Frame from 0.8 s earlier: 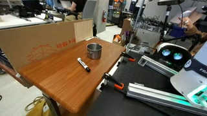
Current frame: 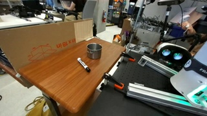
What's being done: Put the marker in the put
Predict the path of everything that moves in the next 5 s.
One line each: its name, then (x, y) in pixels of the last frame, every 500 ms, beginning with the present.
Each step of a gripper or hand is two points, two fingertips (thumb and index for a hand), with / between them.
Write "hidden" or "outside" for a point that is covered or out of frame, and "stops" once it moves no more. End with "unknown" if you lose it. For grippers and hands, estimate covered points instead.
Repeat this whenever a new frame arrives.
black and white marker: (84, 65) (84, 65) (84, 65) (84, 65) (84, 65) (84, 65) (83, 65) (82, 64) (81, 61) (86, 55) (100, 47)
operator's hand: (185, 24)/(182, 24) (183, 29)/(180, 31) (184, 36)/(180, 37) (184, 40)/(180, 42) (185, 44)/(181, 45) (186, 45)/(182, 46) (185, 45)/(181, 46) (183, 42)/(179, 44) (183, 37)/(179, 40) (186, 29)/(182, 32) (184, 30)/(181, 33)
gripper: (130, 15)/(130, 15) (125, 30)/(125, 32) (114, 43)/(107, 47) (101, 54)/(89, 59) (93, 58)/(78, 63) (93, 63)/(78, 68) (89, 66)/(79, 70) (87, 68)/(84, 69) (84, 63)/(81, 64) (89, 58)/(86, 59) (106, 50)/(104, 51)

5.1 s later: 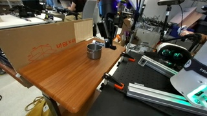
black and white marker: (104, 45) (111, 39) (107, 37) (103, 41) (99, 45) (97, 48) (96, 50) stops
operator's hand: (183, 31)/(180, 34) (182, 36)/(178, 38) (180, 40)/(176, 42) (181, 42)/(177, 44) (182, 44)/(178, 45) (183, 44)/(179, 45) (181, 43)/(177, 44) (181, 36)/(177, 39) (182, 29)/(178, 32) (180, 39)/(176, 42) outside
gripper: (110, 48)/(108, 48) (117, 41)/(115, 40) (112, 39)/(110, 38) (107, 43)/(105, 42) (104, 45)/(101, 45) (100, 49)/(97, 48) (101, 47)/(92, 45) (101, 42)/(89, 38) (103, 33)/(91, 27) (105, 30)/(93, 25) (105, 30)/(93, 25)

